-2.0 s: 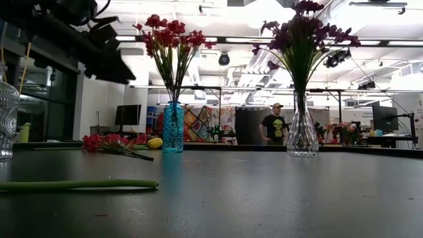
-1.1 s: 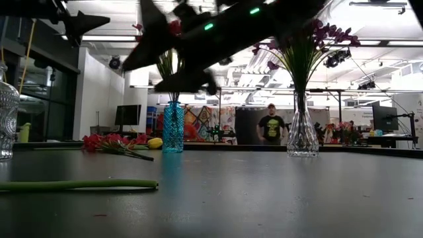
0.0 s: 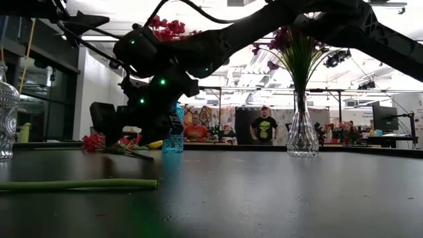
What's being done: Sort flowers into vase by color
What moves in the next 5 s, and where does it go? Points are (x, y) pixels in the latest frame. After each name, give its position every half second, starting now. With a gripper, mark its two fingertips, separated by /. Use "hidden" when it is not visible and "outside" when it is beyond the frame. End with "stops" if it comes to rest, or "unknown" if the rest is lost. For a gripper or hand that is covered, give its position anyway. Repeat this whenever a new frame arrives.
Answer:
red flower bunch: (115, 146) (115, 146) (112, 147) (155, 135) (204, 105) (242, 50) (265, 3) (209, 3) (176, 3) (168, 3) (169, 2)
left gripper: (110, 19)/(78, 47) (110, 19)/(78, 47) (110, 14)/(77, 45) (98, 6)/(71, 37) (90, 0)/(68, 30) (91, 0)/(71, 29) (100, 1)/(79, 33) (123, 4)/(104, 45) outside outside outside
right gripper: (108, 147)/(139, 145) (110, 153)/(139, 150) (124, 154)/(134, 154) (158, 134)/(162, 138) (181, 120)/(184, 126) outside outside outside outside outside outside

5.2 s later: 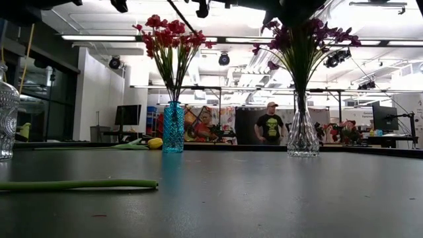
red flower bunch: (170, 2) (174, 2) (173, 2) (172, 2) (161, 3) (149, 13) (154, 29) (158, 34) stops
left gripper: outside outside outside outside outside (150, 10)/(150, 12) (161, 32)/(161, 38) (167, 37)/(167, 43) stops

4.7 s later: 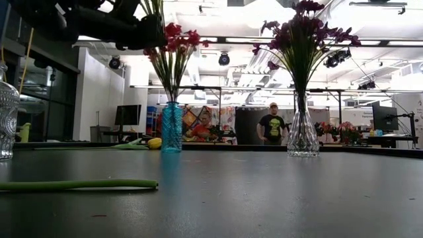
red flower bunch: (157, 36) (159, 34) (162, 37) (163, 44) (162, 49) (158, 52) stops
red flower bunch: (172, 75) (172, 75) (171, 75) (175, 78) (180, 80) stops
blue glass vase: (172, 128) (171, 128) (171, 128) (175, 129) (179, 129) stops
left gripper: (166, 39)/(166, 45) (167, 38)/(167, 44) (170, 42)/(170, 48) (172, 53)/(172, 58) (171, 61)/(171, 66) (169, 64)/(169, 69) stops
right gripper: outside outside outside outside outside outside outside (228, 4)/(224, 19) (227, 29)/(225, 52) (224, 75)/(221, 90) (217, 116)/(214, 124)

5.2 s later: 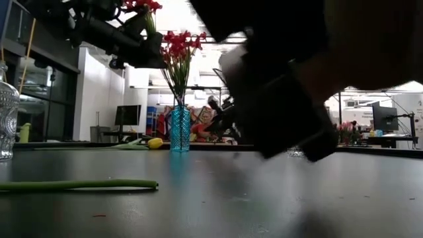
red flower bunch: (157, 51) (157, 51) (159, 52) (162, 56) (166, 64) (169, 73) (170, 78) (165, 78) hidden hidden (171, 137)
red flower bunch: (180, 79) (180, 79) (180, 79) (181, 79) (180, 80) (179, 80) (177, 80) (173, 79) hidden hidden (173, 134)
blue glass vase: (180, 129) (180, 129) (180, 129) (180, 129) (180, 129) (179, 128) (178, 128) (174, 126) (170, 128) (166, 129) (144, 138)
left gripper: (166, 62)/(167, 67) (166, 62)/(167, 67) (167, 62)/(168, 67) (171, 66)/(171, 71) (174, 74)/(174, 79) (177, 85)/(177, 89) (178, 90)/(178, 94) (178, 83)/(177, 88) (177, 81)/(175, 87) (173, 88)/(169, 94) (159, 96)/(151, 99)
right gripper: (207, 124)/(204, 130) (196, 122)/(193, 125) (192, 119)/(188, 122) (191, 118)/(187, 121) (189, 116)/(186, 119) (187, 113)/(184, 116) (185, 112)/(182, 114) stops

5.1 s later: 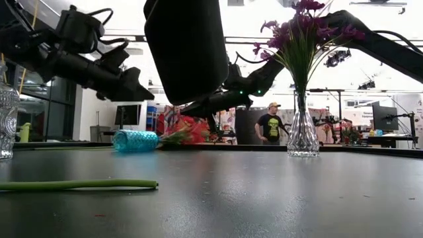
left gripper: (155, 98)/(145, 100) (153, 84)/(142, 89) (157, 78)/(146, 81) (166, 67)/(157, 78) (180, 47)/(172, 61) (187, 52)/(177, 62) (180, 89)/(168, 92) (173, 121)/(162, 125) (169, 137)/(160, 139) (167, 144)/(160, 144) (166, 142)/(162, 142)
right gripper: (182, 111)/(179, 113) (180, 111)/(177, 113) (184, 92)/(180, 94) (205, 62)/(202, 66) (237, 43)/(235, 61) (252, 29)/(253, 59) outside outside outside outside outside

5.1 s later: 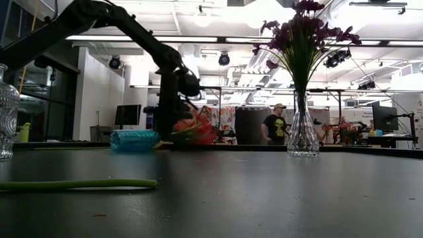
red flower bunch: (174, 135) (194, 107) (220, 85) (230, 77) (220, 76) (213, 75) (210, 74) (207, 74) stops
red flower bunch: (175, 133) (196, 107) (221, 85) (231, 77) (221, 77) (215, 76) (211, 75) (208, 75) stops
blue glass vase: (135, 141) (166, 127) (196, 118) (214, 119) (209, 124) (205, 128) stops
left gripper: (165, 141)/(162, 141) (188, 111)/(184, 112) (215, 92)/(211, 94) (227, 85)/(224, 87) (219, 89)/(216, 91) (215, 91)/(212, 94) (207, 78)/(200, 84) (183, 69)/(172, 79) (135, 92)/(124, 99) (124, 136)/(113, 133) (122, 149)/(111, 146)

